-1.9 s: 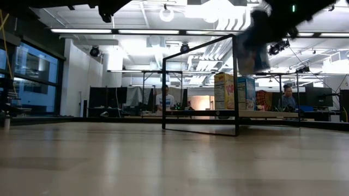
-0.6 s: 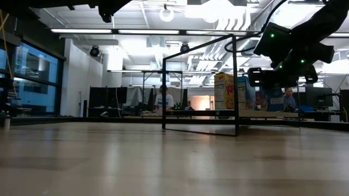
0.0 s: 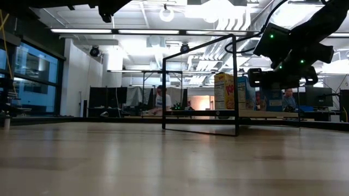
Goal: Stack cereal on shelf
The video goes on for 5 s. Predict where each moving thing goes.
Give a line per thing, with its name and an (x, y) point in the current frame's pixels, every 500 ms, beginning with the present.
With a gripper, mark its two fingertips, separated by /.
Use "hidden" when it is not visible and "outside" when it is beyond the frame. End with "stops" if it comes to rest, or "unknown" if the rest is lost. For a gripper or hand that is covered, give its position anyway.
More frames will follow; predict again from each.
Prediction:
robot's right gripper: (262, 89)/(274, 89) (260, 90)/(274, 89) (261, 86)/(274, 87) (259, 91)/(271, 93) (257, 92)/(269, 95) (255, 93)/(268, 96) (261, 100)/(272, 101) (236, 69)/(238, 77) outside outside/(229, 0) outside

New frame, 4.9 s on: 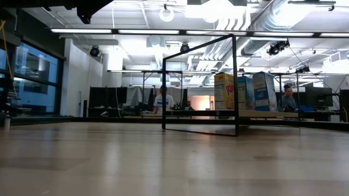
robot's left gripper: outside outside (115, 4)/outside (118, 13)/outside stops

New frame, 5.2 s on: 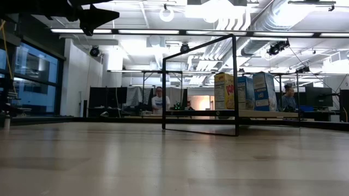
green Apple Jacks box: hidden hidden hidden hidden hidden (241, 0) (219, 38) (209, 65) (204, 84) (203, 87) (203, 88)
robot's left gripper: (119, 14)/outside (119, 14)/outside (119, 14)/outside (119, 14)/outside (119, 14)/outside (119, 14)/outside (119, 13)/outside (119, 7)/outside (119, 3)/outside stops
robot's right gripper: outside outside outside outside outside outside (219, 36)/(217, 35) (207, 67)/(203, 67) (203, 76)/(200, 75) (202, 79)/(198, 78) (206, 81)/(197, 80)

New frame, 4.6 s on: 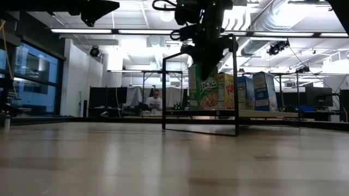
robot's left gripper: (119, 4)/outside (119, 3)/outside (119, 3)/outside (119, 5)/outside (119, 4)/outside (119, 5)/outside (119, 5)/outside outside outside outside outside
robot's right gripper: (203, 80)/(198, 80) (207, 80)/(197, 79) (222, 62)/(213, 63) (243, 39)/(238, 40) (237, 14)/(235, 16) (259, 25)/(258, 29) (244, 8)/(243, 14) outside outside outside/(244, 2) outside/(244, 5)

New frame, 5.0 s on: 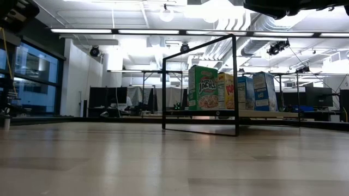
yellow Corn Pops box: hidden hidden hidden (0, 52) (30, 45) hidden hidden hidden (236, 62) (238, 75) (239, 85)
robot's left gripper: outside outside outside outside (56, 34)/(37, 27) outside outside (224, 27)/(228, 23) (236, 58)/(240, 55) (237, 68)/(242, 66) (237, 79)/(242, 78)
robot's right gripper: outside/(244, 5) outside/(244, 5) (245, 1)/(244, 6) (245, 2)/(244, 7) (245, 2)/(244, 7) outside/(244, 1) outside outside outside stops

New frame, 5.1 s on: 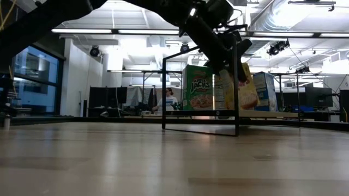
yellow Corn Pops box: (239, 87) (250, 88) stops
robot's left gripper: (237, 80)/(244, 79) (239, 76)/(251, 74) (224, 40)/(234, 35) (197, 4)/(198, 3) outside (139, 0)/(139, 0) (139, 2)/(139, 2) (139, 3)/(139, 3) (139, 4)/(139, 4) (155, 45)/(155, 45) (175, 69)/(175, 69)
robot's right gripper: outside outside outside outside (253, 48)/(253, 48) (269, 87)/(269, 87) (261, 88)/(261, 88) (260, 93)/(260, 93) (257, 92)/(257, 92) (246, 77)/(246, 77) (246, 71)/(246, 71)

